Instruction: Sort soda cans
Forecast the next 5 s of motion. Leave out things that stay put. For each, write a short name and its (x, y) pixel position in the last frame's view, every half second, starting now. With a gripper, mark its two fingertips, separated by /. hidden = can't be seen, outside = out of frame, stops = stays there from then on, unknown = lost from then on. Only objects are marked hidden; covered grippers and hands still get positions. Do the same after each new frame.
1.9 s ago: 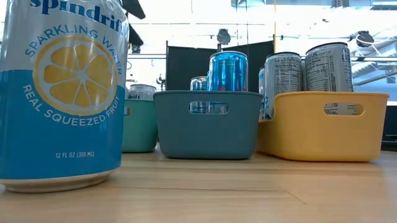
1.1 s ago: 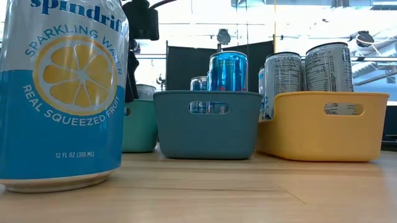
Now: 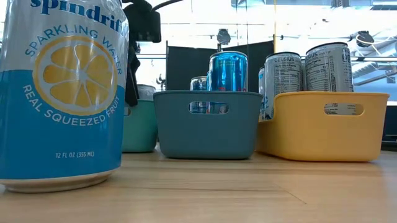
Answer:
green plastic bin: (116, 125) (116, 125) (116, 125) (116, 125) (116, 125) (116, 125) (116, 125) (116, 125) (115, 125) (108, 124) (101, 124)
robot's left gripper: (134, 100)/(131, 99) (134, 98)/(131, 97) (147, 71)/(146, 68) (157, 38)/(157, 31) (158, 38)/(157, 31) (151, 50)/(150, 45) (144, 76)/(138, 77) (129, 102)/(122, 107) (124, 104)/(122, 105) (98, 101)/(97, 101) (88, 101)/(87, 101)

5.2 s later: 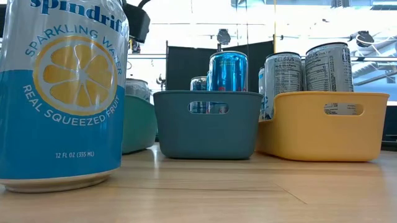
robot's left gripper: (81, 102)/(79, 102) (82, 103)/(81, 103) (81, 100)/(80, 101) (72, 100)/(63, 101) (82, 80)/(73, 80) (119, 27)/(113, 24) outside outside outside outside outside

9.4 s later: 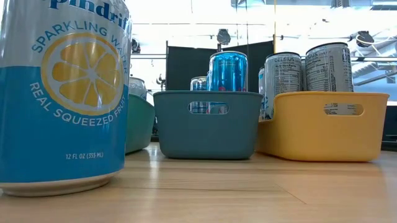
robot's left gripper: outside (4, 2)/outside (13, 17)/(24, 1) (12, 21)/(25, 4) outside outside outside outside outside outside outside

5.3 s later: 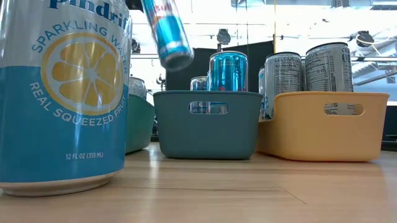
blue and silver Red Bull can: (165, 22) (182, 64) (185, 100) (189, 106) stops
robot's left gripper: (151, 7)/outside (171, 39)/(178, 21) (174, 75)/(182, 64) (179, 78)/(188, 68) (177, 78)/(187, 67) (161, 66)/(169, 54) (134, 17)/outside outside outside outside outside

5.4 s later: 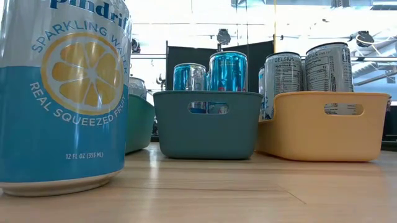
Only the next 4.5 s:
Spindrift lemon sparkling water can: (64, 86) (64, 86) (64, 86) (64, 86) (64, 86) (63, 86) (63, 86) (66, 77) (85, 38) (101, 35)
robot's left gripper: outside outside (102, 7)/outside (98, 14)/outside (87, 12)/outside (54, 43)/outside (50, 43)/outside (49, 36)/outside (83, 2)/outside (89, 1)/outside

